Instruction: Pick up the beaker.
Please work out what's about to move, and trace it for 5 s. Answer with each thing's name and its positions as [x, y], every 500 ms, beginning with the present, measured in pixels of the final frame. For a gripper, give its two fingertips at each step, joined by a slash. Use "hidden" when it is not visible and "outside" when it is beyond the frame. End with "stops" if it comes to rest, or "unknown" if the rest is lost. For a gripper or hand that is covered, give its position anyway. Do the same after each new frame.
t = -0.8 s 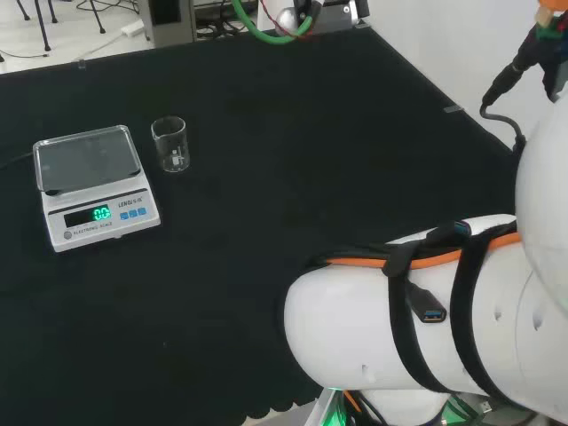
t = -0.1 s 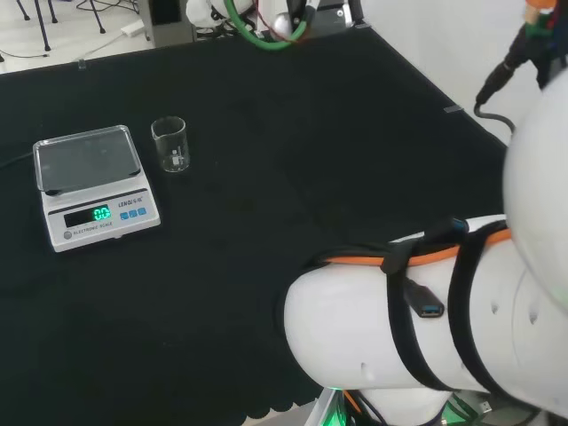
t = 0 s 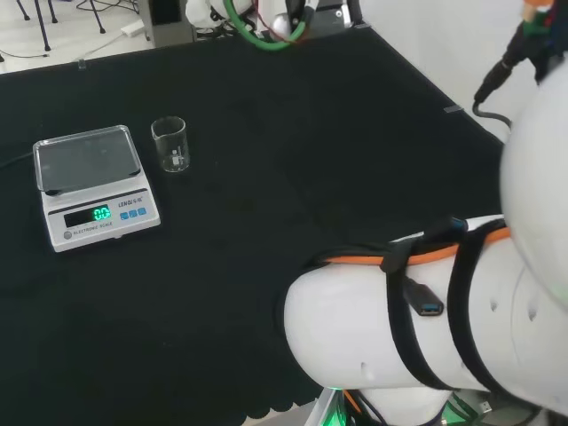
robot gripper: [194, 19]/[277, 30] [190, 35]/[260, 40] [185, 50]/[243, 49] [181, 66]/[229, 58] [175, 83]/[221, 72] [163, 100]/[209, 86] [148, 121]/[195, 102] [144, 144]/[190, 121] [149, 155]/[192, 131] [155, 161]/[192, 138] [161, 167]/[190, 150]

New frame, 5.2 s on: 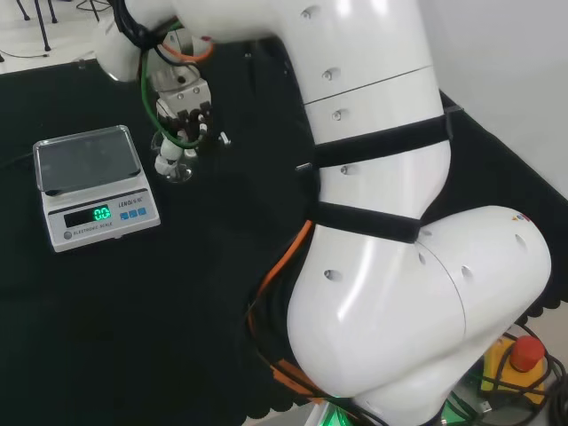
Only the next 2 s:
clear glass beaker: [173, 156] [166, 134] [146, 121] [123, 110] [109, 103]
robot gripper: [163, 169]/[190, 154] [152, 147]/[183, 146] [131, 135]/[166, 135] [107, 124]/[147, 124] [93, 118]/[135, 117]

